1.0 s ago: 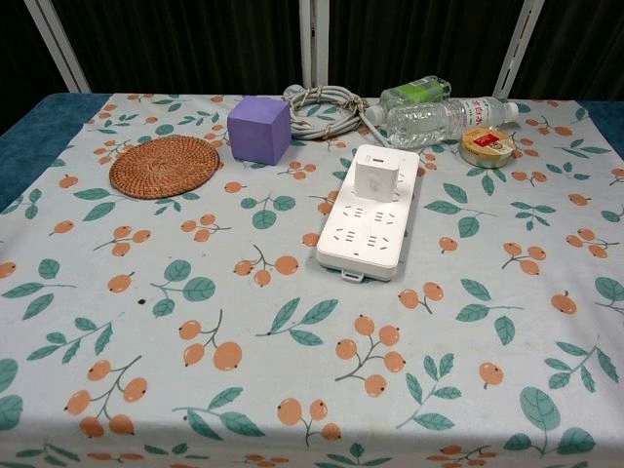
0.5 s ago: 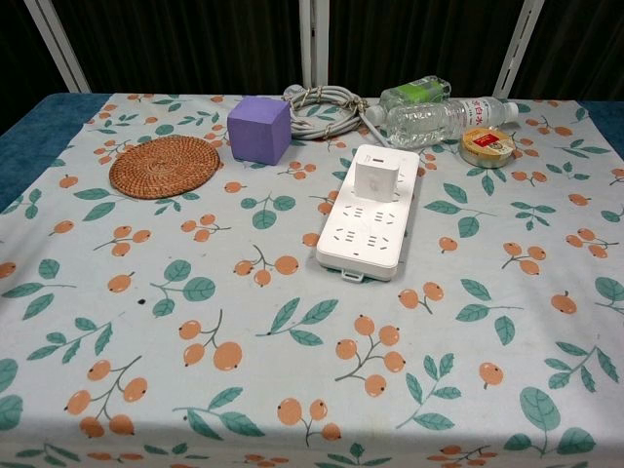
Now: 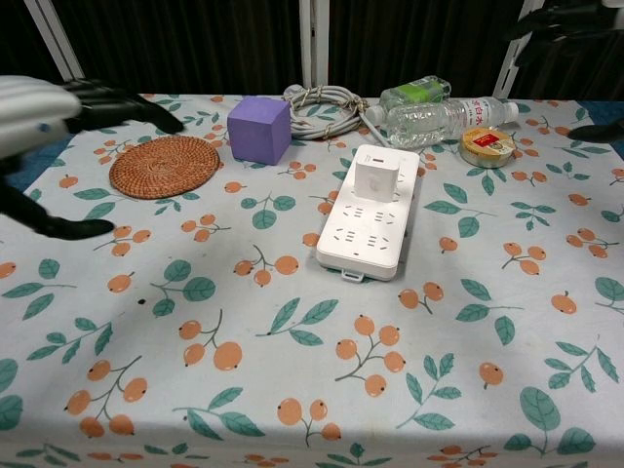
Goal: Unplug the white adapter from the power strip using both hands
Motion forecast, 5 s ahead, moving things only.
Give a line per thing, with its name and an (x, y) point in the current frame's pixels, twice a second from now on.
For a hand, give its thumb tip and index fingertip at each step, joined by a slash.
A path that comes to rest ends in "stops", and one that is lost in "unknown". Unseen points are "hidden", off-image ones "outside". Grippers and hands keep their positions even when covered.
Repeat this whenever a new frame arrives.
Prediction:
white adapter: (376, 177) (376, 177) (376, 177) (376, 177) (377, 177) (381, 175) (386, 174) (393, 171) (378, 169) (408, 145) (500, 170)
left robot hand: (113, 226)/(182, 129) (274, 279)/(350, 208) (311, 301)/(382, 236) (316, 305)/(383, 239) (318, 303)/(384, 238) (317, 298)/(380, 232) (317, 292)/(379, 227) (320, 291)/(380, 225) (322, 291)/(380, 226) (317, 292)/(377, 225) (250, 210)/(294, 130)
right robot hand: (568, 135)/(516, 63) (446, 151)/(400, 99) (406, 188)/(367, 148) (383, 192)/(353, 165) (380, 191)/(350, 175) (380, 187)/(355, 174) (385, 184)/(361, 172) (395, 180)/(370, 166) (374, 175)/(353, 163) (402, 150)/(381, 136) (495, 171)/(471, 159)

